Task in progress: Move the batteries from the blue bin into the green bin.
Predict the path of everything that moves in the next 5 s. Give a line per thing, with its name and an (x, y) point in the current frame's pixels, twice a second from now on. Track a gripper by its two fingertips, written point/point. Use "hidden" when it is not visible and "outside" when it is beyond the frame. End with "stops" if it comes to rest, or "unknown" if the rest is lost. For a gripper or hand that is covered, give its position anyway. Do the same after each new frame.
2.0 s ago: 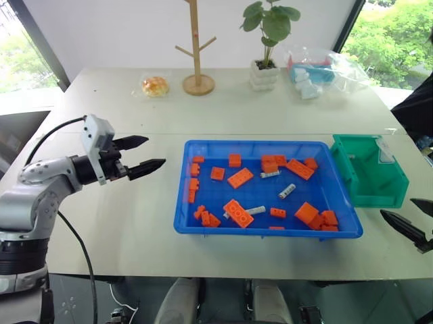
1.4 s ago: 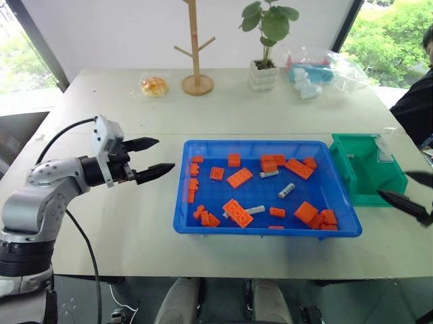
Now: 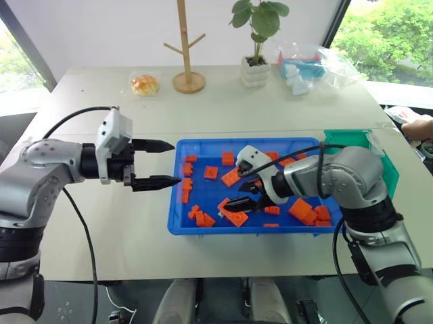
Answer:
long orange brick: (233, 212) (229, 213) (230, 210) (224, 186) (205, 180) (194, 176) stops
white battery: (228, 211) (225, 211) (216, 209) (215, 209) (215, 208) (214, 208) (214, 207) (238, 197) (298, 173) (357, 148) hidden
left gripper: (175, 148)/(181, 180) (177, 144)/(183, 177) (175, 143)/(181, 176) (177, 138)/(183, 171) (177, 140)/(184, 172) (178, 142)/(186, 175) (180, 144)/(187, 178) (182, 146)/(188, 180) (183, 150)/(189, 182) stops
right gripper: (223, 207)/(237, 190) (221, 215)/(236, 198) (223, 208)/(230, 200) (217, 182)/(223, 175) (213, 181)/(215, 168) (216, 193)/(212, 174) (217, 211)/(211, 192) (239, 207)/(235, 191) (298, 181)/(297, 169) (356, 154)/(359, 147) (318, 179)/(318, 161)

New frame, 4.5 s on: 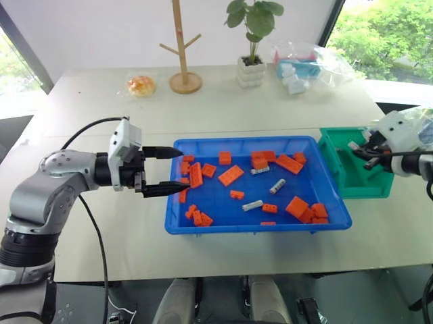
white battery: (357, 148) hidden hidden hidden hidden hidden hidden (362, 173) (361, 172) hidden (357, 171)
white battery: (252, 205) (254, 206) (256, 207) (256, 207) (258, 200) (290, 176) (327, 169) (351, 167) (349, 166) (346, 165) (346, 164)
left gripper: (184, 153)/(191, 185) (185, 151)/(192, 183) (187, 148)/(194, 180) (187, 147)/(194, 180) (188, 143)/(195, 176) (189, 142)/(196, 175) (190, 141)/(197, 174) (191, 141)/(198, 174) (190, 141)/(198, 174) (191, 139)/(198, 173) (191, 138)/(199, 171)
right gripper: (356, 154)/(359, 147) (318, 179)/(318, 161) (267, 206)/(259, 177) (255, 219)/(249, 193) (258, 204)/(253, 197) (274, 165)/(280, 154) (290, 139)/(308, 125) (271, 139)/(294, 125) (248, 171)/(265, 150) (250, 170)/(266, 148) (250, 166)/(264, 155)

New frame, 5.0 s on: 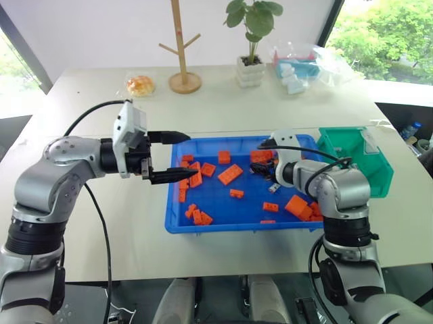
square orange brick: (258, 161) (244, 153) (213, 185) stops
white battery: (259, 170) (260, 172) (265, 177) (262, 176) (264, 177) (260, 164) (347, 135) hidden hidden hidden hidden
white battery: (277, 185) (275, 185) (277, 186) (276, 185) (282, 189) (292, 196) stops
right gripper: (250, 166)/(264, 155) (238, 159)/(249, 144) (216, 174)/(229, 154) (267, 177)/(261, 152) (268, 183)/(265, 161) (267, 168)/(267, 161) (356, 142)/(360, 135) (327, 161)/(323, 145) (298, 179)/(286, 155) (302, 190)/(284, 172) (301, 196)/(279, 181)

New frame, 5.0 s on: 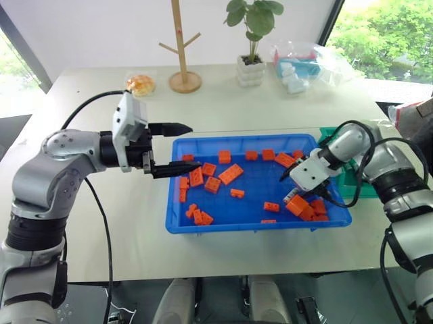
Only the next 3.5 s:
white battery: (291, 195) (282, 187) (272, 180) (267, 177) (264, 180) (261, 173) (334, 151) (363, 153)
left gripper: (194, 130)/(202, 164) (195, 128)/(203, 162) (196, 126)/(204, 160) (196, 125)/(204, 159) (194, 123)/(204, 158) (195, 122)/(204, 156) (199, 126)/(207, 159) (205, 127)/(213, 160)
right gripper: (301, 196)/(279, 181) (291, 190)/(276, 176) (280, 184)/(272, 172) (274, 180)/(268, 169) (271, 181)/(264, 172) (265, 175)/(262, 168) (333, 160)/(335, 149) (365, 160)/(374, 140)

